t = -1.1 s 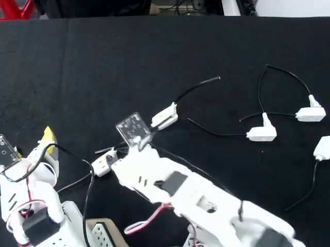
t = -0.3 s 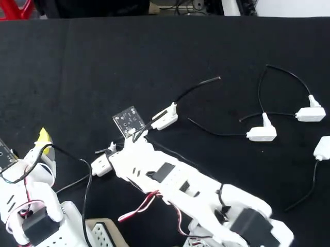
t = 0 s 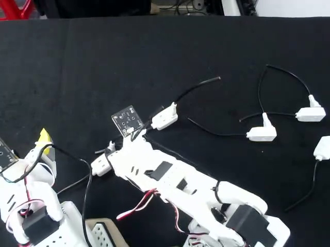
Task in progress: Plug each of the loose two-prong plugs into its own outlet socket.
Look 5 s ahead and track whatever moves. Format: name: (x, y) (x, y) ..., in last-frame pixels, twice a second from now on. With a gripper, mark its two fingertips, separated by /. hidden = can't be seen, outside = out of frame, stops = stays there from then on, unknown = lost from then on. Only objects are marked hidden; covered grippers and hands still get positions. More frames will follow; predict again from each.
white socket with plug and black cables: (104, 163) (102, 162) (108, 167) (130, 156) (151, 144) stops
left gripper: (44, 128)/(12, 150) (44, 128)/(12, 150) (44, 128)/(12, 150) (44, 129)/(13, 150) (45, 129)/(14, 150) (39, 134)/(27, 143) (55, 134)/(51, 137) (71, 140)/(66, 141) (77, 145)/(72, 145) stops
right gripper: (106, 151)/(117, 163) (101, 156)/(110, 165) (106, 161)/(115, 170) (127, 150)/(137, 159) (147, 139)/(159, 148) (177, 140)/(185, 142) (196, 139)/(203, 137) (201, 142)/(206, 141) (202, 145)/(207, 144) stops

